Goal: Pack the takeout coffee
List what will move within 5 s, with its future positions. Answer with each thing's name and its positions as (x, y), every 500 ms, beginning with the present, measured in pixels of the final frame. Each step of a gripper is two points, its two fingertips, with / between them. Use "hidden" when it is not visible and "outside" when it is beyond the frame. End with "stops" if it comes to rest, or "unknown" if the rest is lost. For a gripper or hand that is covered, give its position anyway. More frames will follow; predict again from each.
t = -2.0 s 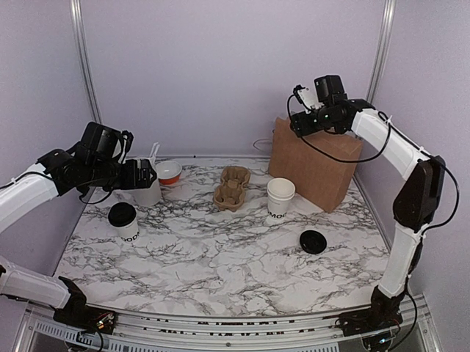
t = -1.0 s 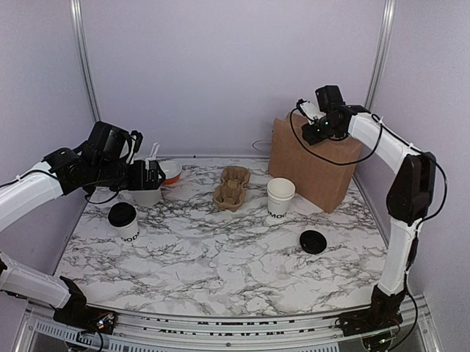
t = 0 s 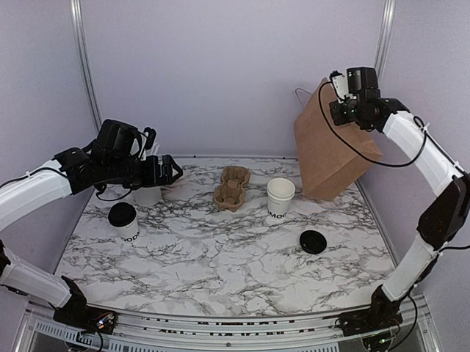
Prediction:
brown paper bag: (335, 143) (337, 131) (315, 139) (283, 167) (268, 181) (267, 182) (251, 198) (187, 204) (181, 209) (200, 210) (190, 206)
white coffee cup with black lid: (125, 222) (125, 222) (125, 222) (125, 222) (125, 222) (125, 222) (125, 222) (106, 217) (92, 214) (87, 214) (87, 214)
robot's left gripper: (155, 178)/(182, 173) (173, 167)/(196, 160) (184, 140)/(201, 134) (149, 118)/(166, 113) (157, 126)/(165, 126) (170, 134)/(170, 135) (173, 138)/(173, 138) (155, 131)/(156, 131) (163, 131)/(163, 130) (157, 142)/(157, 142) (131, 153)/(132, 152)
robot's right gripper: (338, 110)/(338, 110) (350, 100)/(350, 100) (340, 106)/(340, 106) (311, 136)/(311, 136) (308, 142)/(308, 142) (308, 145)/(308, 145) (306, 146)/(306, 146) (290, 149)/(295, 145) (286, 143)/(295, 141) (287, 141)/(299, 140) (264, 156)/(280, 152)

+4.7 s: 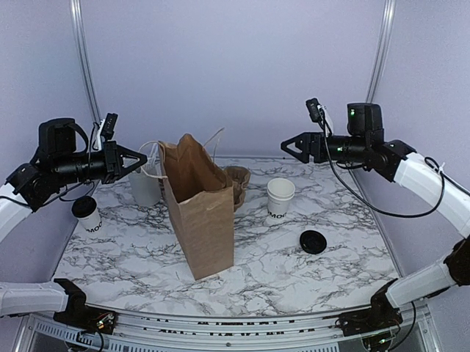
brown paper bag: (199, 206) (183, 206) (172, 205) stops
robot's left gripper: (145, 159)/(146, 159) (128, 150)/(129, 150) (125, 147)/(126, 146) (114, 149)/(128, 139) (99, 143)/(114, 134) (88, 141)/(106, 132) (81, 145)/(103, 133) (82, 152)/(105, 139) (82, 153)/(105, 140) (84, 155)/(108, 142) (86, 157)/(110, 144)
robot's right gripper: (281, 147)/(294, 145) (256, 162)/(273, 157) (241, 176)/(258, 168) (221, 193)/(235, 184) (214, 194)/(225, 187) (215, 199)/(223, 195) (214, 200)/(222, 196) (213, 200)/(220, 197) (214, 202)/(219, 199) (217, 202)/(218, 201) (221, 199)/(222, 199)

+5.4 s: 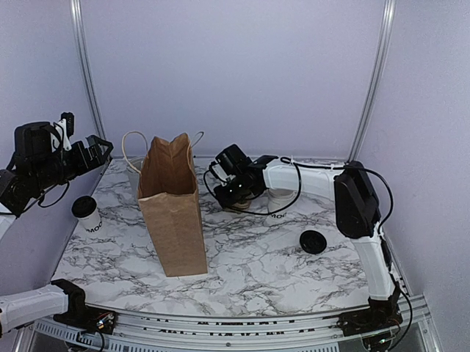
cardboard cup carrier: (238, 189) (237, 193) (236, 197) (234, 198) (233, 195) (236, 184) (239, 180) (255, 204) (257, 229) (253, 242) (246, 232)
cardboard cup carrier: (238, 191) (237, 195) (236, 199) (234, 201) (232, 199) (232, 199) (233, 199) (231, 199) (232, 198) (230, 195) (228, 187)
robot's left gripper: (87, 158)/(111, 146) (88, 159)/(112, 147) (89, 161)/(112, 149) (90, 163)/(114, 151) (90, 164)/(114, 152) (91, 164)/(114, 152) (94, 163)/(118, 151) (99, 163)/(122, 151) stops
robot's right gripper: (222, 201)/(222, 200) (220, 202)/(220, 202) (220, 206)/(220, 206) (219, 210)/(220, 209) (222, 206)/(222, 206) (225, 187)/(225, 187) (228, 182)/(228, 182) (247, 212)/(247, 212) (254, 251)/(254, 251) (241, 262)/(241, 262) (233, 243)/(233, 243)

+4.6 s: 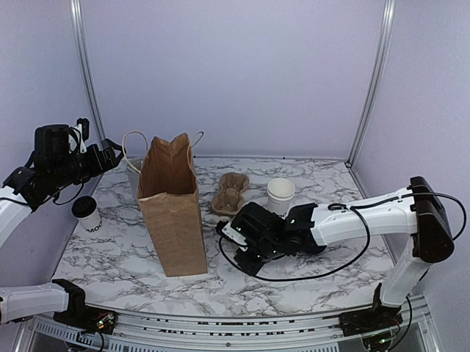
cardboard cup carrier: (251, 241) (245, 231) (248, 242) (246, 247) (243, 248) (236, 249) (229, 250) (229, 250) (239, 252) (245, 253) (246, 253)
cardboard cup carrier: (230, 194) (227, 186) stops
robot's right gripper: (240, 259)/(240, 259) (233, 244)/(233, 244) (232, 266)/(238, 261) (248, 241)/(262, 230) (255, 261)/(271, 252) (231, 274)/(249, 264) (233, 245)/(247, 228) (222, 251)/(231, 232) (235, 261)/(245, 243) (246, 268)/(260, 251) (243, 257)/(256, 242)

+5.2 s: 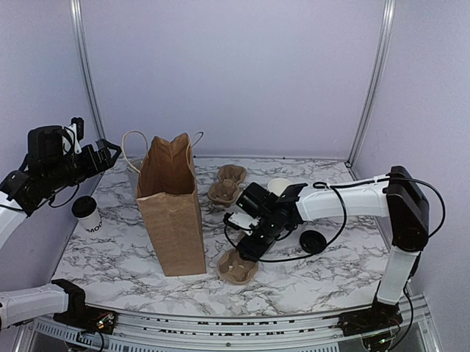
brown paper bag: (171, 205) (171, 205) (171, 205) (171, 205) (171, 205) (171, 205) (176, 205) (186, 206) (196, 206) (214, 211) (216, 213)
cardboard cup carrier: (247, 253) (246, 252) (244, 251) (243, 249) (245, 246) (245, 240) (255, 216) (276, 177) (294, 141) (278, 143) (265, 167)
robot's left gripper: (96, 162)/(119, 150) (97, 162)/(119, 150) (99, 163)/(121, 151) (101, 155)/(122, 142) (110, 144)/(127, 131) (114, 138)/(127, 128) (132, 143)/(137, 141) (162, 126)/(162, 126) (195, 132)/(195, 132) (217, 138)/(217, 138) (223, 139)/(223, 139)
robot's right gripper: (242, 258)/(254, 244) (240, 260)/(250, 248) (240, 257)/(246, 249) (241, 251)/(245, 247) (244, 249)/(248, 245) (245, 241)/(249, 237) (250, 226)/(255, 222) (273, 187)/(278, 184) (302, 135)/(309, 133) (281, 137)/(287, 132) (269, 162)/(272, 156)

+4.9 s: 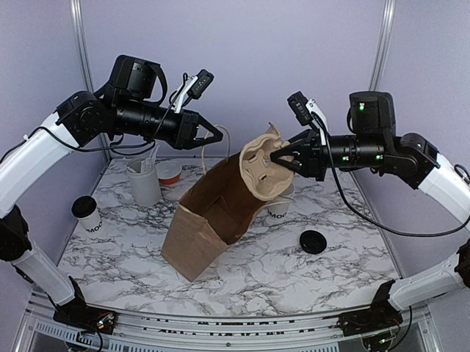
brown paper bag: (216, 213) (216, 213) (217, 213) (225, 212) (247, 213) (265, 211) (252, 218) (236, 217) (230, 214) (230, 214) (235, 214)
cardboard cup carrier: (267, 164) (258, 177) (251, 192) (247, 193) (260, 190) (273, 193) (263, 199) (245, 194) (233, 194) (233, 191) (236, 196)
robot's left gripper: (221, 138)/(221, 138) (225, 140)/(225, 141) (225, 140)/(225, 140) (229, 139)/(229, 139) (266, 137)/(267, 137) (275, 140)/(275, 140) (256, 127)/(256, 127) (225, 138)/(225, 138) (216, 137)/(217, 137) stops
robot's right gripper: (271, 156)/(275, 151) (259, 170)/(261, 165) (251, 187)/(253, 183) (250, 190)/(254, 186) (263, 181)/(267, 177) (279, 184)/(283, 180) (269, 195)/(273, 190) (252, 185)/(257, 180) (239, 186)/(243, 182) (238, 183)/(242, 178) (236, 185)/(244, 176)

